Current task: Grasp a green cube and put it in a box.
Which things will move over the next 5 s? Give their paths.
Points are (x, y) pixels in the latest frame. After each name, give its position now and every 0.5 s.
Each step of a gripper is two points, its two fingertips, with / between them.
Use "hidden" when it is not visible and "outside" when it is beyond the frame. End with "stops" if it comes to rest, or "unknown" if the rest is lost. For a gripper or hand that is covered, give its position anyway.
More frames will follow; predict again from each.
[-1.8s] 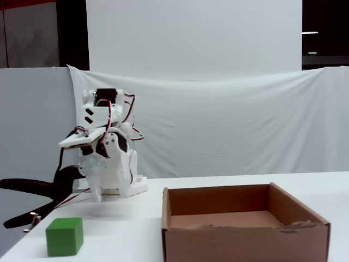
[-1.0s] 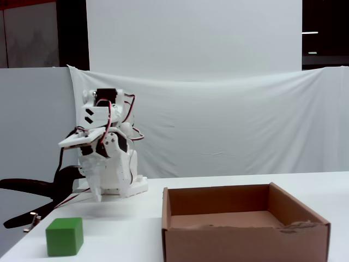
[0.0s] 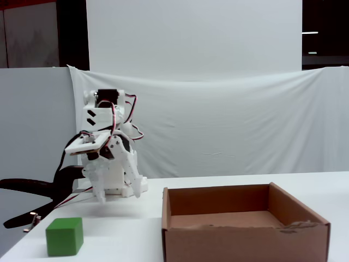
green cube: (65, 236) (65, 236) (65, 236) (65, 236) (65, 236) (65, 236) (65, 236) (65, 236) (64, 236) (64, 231) (71, 212)
white robot gripper: (103, 203)/(138, 197) (85, 193)/(129, 186) (67, 187)/(118, 180) (50, 200)/(105, 193) (46, 217)/(103, 209) (45, 230)/(102, 221) (46, 234)/(96, 230) (46, 236)/(86, 235) (46, 235)/(83, 239) (45, 228)/(83, 235) (52, 211)/(91, 215)

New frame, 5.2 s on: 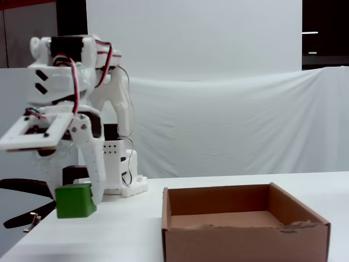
green cube: (76, 201) (128, 175) (176, 164) (209, 180) (218, 204) (216, 219) (215, 222) stops
white robot gripper: (57, 202)/(97, 205) (109, 181)/(147, 177) (158, 172)/(195, 162) (192, 187)/(226, 174) (202, 211)/(234, 200) (199, 226)/(233, 216) (196, 228)/(232, 219) (194, 222)/(237, 214) (188, 201)/(236, 189) (164, 172)/(210, 162) (129, 169)/(166, 163)

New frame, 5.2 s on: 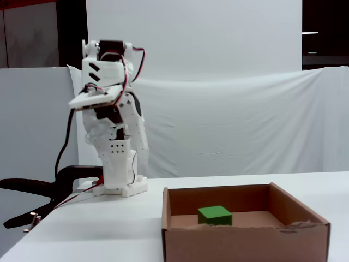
white robot gripper: (113, 175)/(145, 171) (106, 197)/(130, 195) (104, 214)/(124, 211) (106, 212)/(125, 210) (106, 206)/(126, 203) (107, 203)/(129, 199) (107, 201)/(132, 197) stops

